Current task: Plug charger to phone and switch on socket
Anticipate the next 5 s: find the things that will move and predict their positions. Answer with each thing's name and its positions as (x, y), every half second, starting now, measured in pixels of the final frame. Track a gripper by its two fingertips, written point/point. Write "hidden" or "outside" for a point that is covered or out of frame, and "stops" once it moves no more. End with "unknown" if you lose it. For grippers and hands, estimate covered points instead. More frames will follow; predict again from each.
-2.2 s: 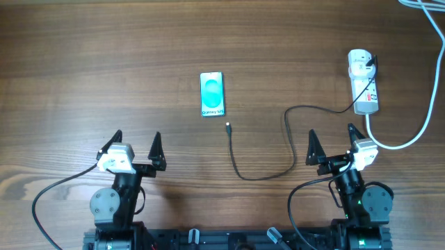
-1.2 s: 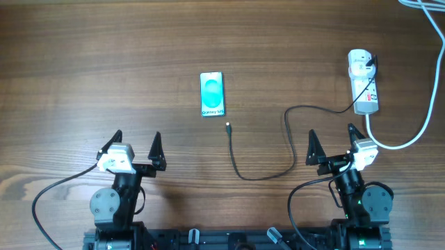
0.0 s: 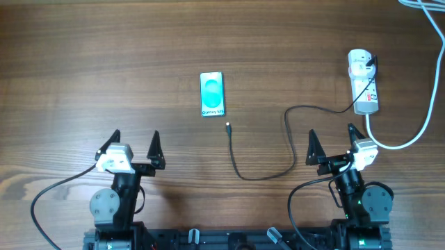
robot's left gripper: (119, 131)/(155, 132) (107, 122)/(148, 126) (103, 82)/(144, 70) (124, 86)/(161, 72) (161, 101)/(197, 90) (162, 81)/(197, 69) (169, 85)/(202, 73) (176, 85)/(209, 75) (198, 83)/(230, 78) (198, 81)/(228, 76) (193, 78)/(224, 73)

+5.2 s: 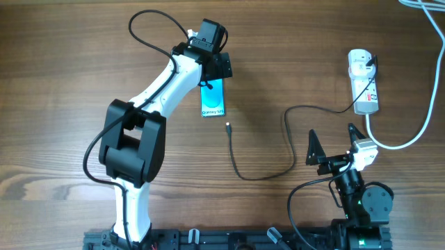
phone with turquoise screen: (212, 94) (211, 95) (209, 99) (208, 101) (208, 101) (209, 100) (211, 100) stops
robot's left gripper: (193, 74)/(224, 69) (195, 80)/(224, 75) (191, 93)/(221, 89) (195, 106)/(221, 103) (197, 107)/(227, 105) (199, 100)/(229, 97) (199, 100)/(229, 97) (201, 100)/(230, 96) (201, 104)/(226, 102) stops

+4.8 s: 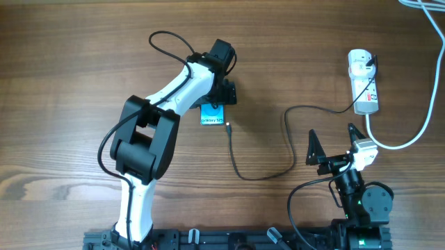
phone with turquoise screen: (212, 103) (212, 103) (212, 103) (212, 103) (211, 103) (210, 105) (208, 111) (210, 111) (218, 102) (224, 98) (225, 100)
robot's left gripper: (200, 104)/(229, 102) (200, 104)/(230, 101) (200, 105)/(229, 102) (201, 105)/(226, 103) (201, 104)/(226, 104) (202, 104)/(223, 104) (197, 109)/(219, 108) (205, 120)/(226, 117) (215, 107)/(229, 95) (218, 104)/(231, 92) (221, 105)/(232, 94)
robot's right gripper: (312, 130)/(348, 125) (312, 130)/(348, 125) (312, 130)/(348, 125) (312, 130)/(348, 125) (312, 130)/(348, 125) (312, 130)/(348, 125) (312, 130)/(348, 125) (312, 130)/(348, 125) (312, 130)/(348, 125) (321, 128)/(362, 125) (296, 142)/(330, 123)

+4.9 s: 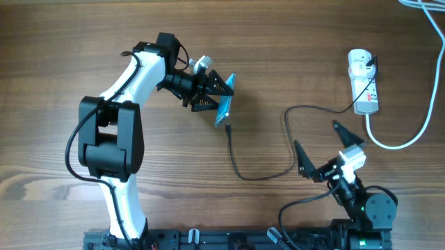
phone with turquoise screen: (225, 100) (225, 100) (231, 103) (237, 106) (238, 106) (242, 98) (228, 77) (217, 64) (214, 67) (224, 108) (244, 145)
robot's left gripper: (221, 105)/(232, 94) (221, 105)/(232, 93) (223, 104)/(235, 95) (233, 111)/(247, 104) (233, 111)/(247, 104) (229, 107)/(246, 97) (237, 75)/(237, 69) (224, 58)/(224, 58) (223, 58)/(223, 58) (234, 112)/(234, 112) (252, 149)/(253, 148)
robot's right gripper: (296, 141)/(332, 122) (303, 106)/(334, 103) (239, 121)/(254, 124) (235, 112)/(243, 115) (240, 114)/(241, 115) (246, 110)/(247, 111) (232, 86)/(232, 86) (222, 78)/(222, 78) (222, 77)/(228, 76) (275, 82)/(299, 98) (288, 84)/(315, 100)

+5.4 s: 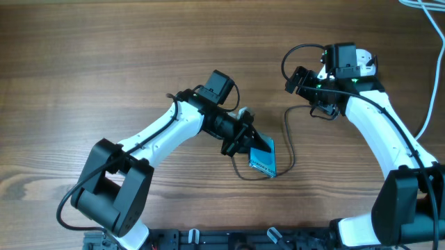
phone with turquoise screen: (262, 154) (256, 144) (252, 137) (250, 134) (250, 133) (250, 134) (250, 136) (235, 131) (228, 128) (204, 116) (180, 104)
robot's left gripper: (269, 152)/(269, 152) (265, 142)/(265, 141) (261, 137)/(261, 136) (258, 134)/(259, 133) (258, 134)/(259, 133) (258, 134)/(259, 133) (251, 134)/(252, 133) (236, 128)/(237, 128) (229, 121)/(229, 120) (206, 116)/(207, 116) (185, 99)/(186, 99)
robot's right gripper: (288, 83)/(314, 99) (288, 83)/(314, 99) (288, 82)/(314, 98) (288, 82)/(314, 98) (288, 82)/(314, 98) (288, 82)/(314, 98) (288, 82)/(314, 98) (288, 82)/(314, 98) (288, 82)/(314, 98) (288, 82)/(314, 98) (237, 129)/(256, 126)

